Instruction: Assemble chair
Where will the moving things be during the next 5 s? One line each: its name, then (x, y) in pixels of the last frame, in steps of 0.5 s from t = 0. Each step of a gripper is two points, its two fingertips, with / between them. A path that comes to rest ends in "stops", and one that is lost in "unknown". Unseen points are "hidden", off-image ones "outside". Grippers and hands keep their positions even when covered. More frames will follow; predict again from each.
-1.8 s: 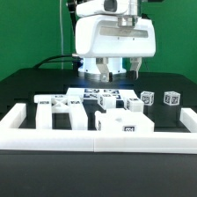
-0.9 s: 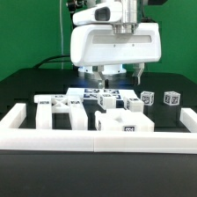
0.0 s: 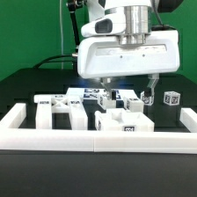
white chair seat: (124, 123) (124, 123) (124, 123) (123, 123) (120, 123) (121, 123) (137, 123) (155, 124) (166, 126) stops
gripper: (116, 102)/(146, 98) (121, 108)/(151, 104) (121, 121)/(151, 117) (128, 126)/(146, 124) (137, 125)/(138, 125) (137, 125)/(138, 125) (158, 125)/(159, 125) (180, 128)/(181, 128) (185, 129)/(187, 129) (161, 121)/(190, 119) (147, 104)/(179, 101)

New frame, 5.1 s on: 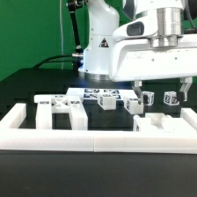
white chair leg: (133, 105) (133, 105) (133, 105) (133, 105) (133, 105) (133, 105) (133, 105) (133, 105) (133, 105) (137, 105) (146, 90)
gripper: (146, 105)/(177, 102) (143, 104)/(174, 101) (128, 99)/(157, 97) (129, 99)/(158, 96) (128, 96)/(156, 94) (122, 100)/(149, 97) (123, 102)/(150, 99) (122, 105)/(149, 103) (124, 109)/(149, 106) (131, 108)/(143, 107) (137, 97)/(149, 95)

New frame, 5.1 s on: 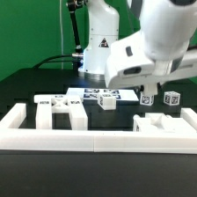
white chair leg: (148, 87) (152, 86) (156, 78) (157, 80) (166, 83) (177, 86) (183, 92) (189, 97) (189, 103) (189, 104) (192, 105)
gripper: (141, 93)/(153, 91) (147, 89)/(160, 87) (152, 77)/(166, 75) (149, 79)/(163, 78) (159, 69)/(175, 69) (170, 72)/(186, 72) (178, 81)/(194, 81) (186, 86)/outside (185, 93)/outside (185, 94)/outside (188, 95)/outside

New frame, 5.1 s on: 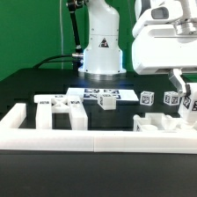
white chair seat: (166, 127) (166, 127) (166, 127) (166, 127) (166, 127) (166, 127) (166, 127) (166, 127) (169, 127) (172, 126) (173, 125)
white chair leg: (192, 105) (191, 107) (190, 108) (189, 110) (189, 110) (188, 110) (187, 110) (187, 110) (189, 109) (191, 108) (192, 108)
gripper: (189, 95)/outside (186, 99)/outside (186, 100)/outside (184, 102)/outside (175, 101)/outside (173, 93)/outside (174, 100)/outside (175, 100)/outside (182, 100)/outside (183, 100)/outside (186, 100)/outside

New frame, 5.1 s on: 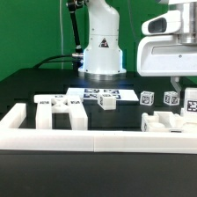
gripper: (186, 99)/outside (188, 99)/outside (183, 97)/outside (178, 99)/outside (180, 101)/outside (184, 102)/outside (190, 101)/outside (188, 101)/outside (185, 101)/outside (184, 100)/outside (179, 100)/outside

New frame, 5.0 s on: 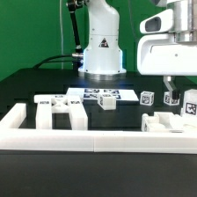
gripper: (179, 100)/outside (178, 101)/outside (182, 102)/outside (186, 102)/outside (190, 101)/outside (187, 102)/outside (186, 101)/outside (186, 101)/outside (180, 100)/outside (181, 100)/outside (182, 103)/outside

